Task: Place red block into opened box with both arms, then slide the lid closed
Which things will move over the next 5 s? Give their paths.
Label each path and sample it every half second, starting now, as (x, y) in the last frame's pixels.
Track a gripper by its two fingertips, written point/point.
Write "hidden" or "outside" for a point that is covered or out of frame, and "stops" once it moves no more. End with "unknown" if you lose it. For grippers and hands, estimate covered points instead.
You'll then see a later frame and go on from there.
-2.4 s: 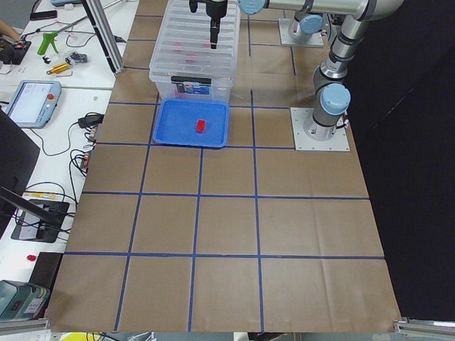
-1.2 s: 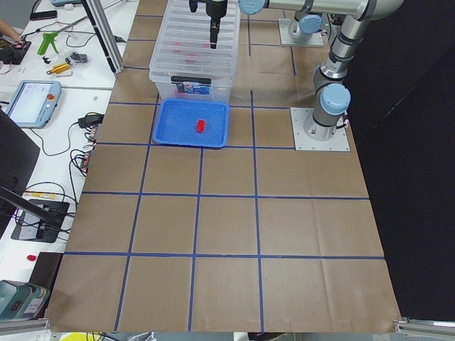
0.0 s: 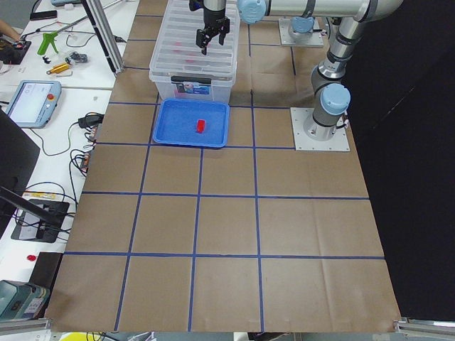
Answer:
red block: (200, 126) (200, 126) (200, 126) (200, 126) (200, 126) (200, 126) (200, 126) (200, 126) (200, 126) (198, 125) (197, 115)
translucent ribbed box lid: (198, 32) (199, 25) (200, 18) (201, 13) stops
robot's left gripper: (205, 55)/(221, 46) (199, 59)/(220, 57) (196, 74)/(219, 73) (195, 83)/(218, 81) (192, 100)/(214, 97) (187, 114)/(207, 113) (191, 121)/(210, 121) (192, 123)/(210, 123) (195, 126)/(210, 126) (198, 125)/(204, 126) (195, 112)/(202, 112)
robot's right gripper: (219, 3)/outside outside outside outside outside outside outside outside stops

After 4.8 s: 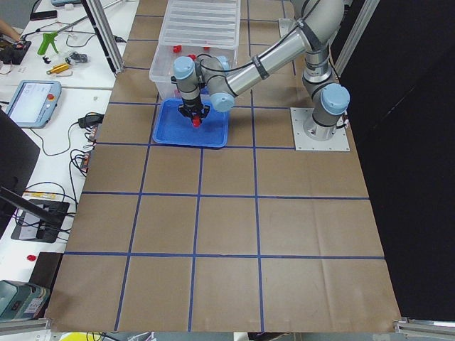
red block: (196, 121) (197, 109) (200, 74) (202, 66) (203, 72) hidden hidden hidden hidden hidden hidden
robot's left gripper: (195, 120)/(202, 121) (197, 98)/(204, 98) (197, 68)/(204, 68) (200, 66)/(207, 66) (201, 78)/(207, 78) (200, 85)/(207, 84) (197, 86)/(208, 85) (194, 74)/(211, 73) (198, 56)/(217, 54) (201, 45)/(221, 42) (205, 47)/(223, 39)

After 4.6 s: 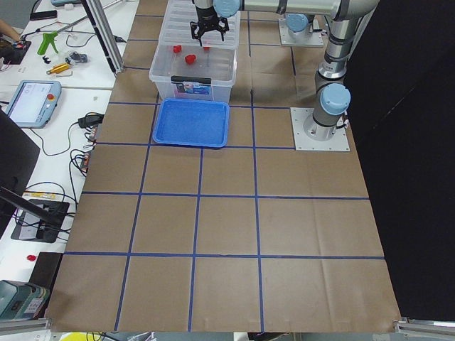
translucent ribbed box lid: (201, 11) (201, 11) (201, 11) (201, 12) (201, 16) (200, 22) (199, 26) (198, 30) stops
robot's left gripper: (202, 46)/(221, 42) (205, 47)/(222, 38) (205, 47)/(214, 35) (208, 48)/(211, 34) stops

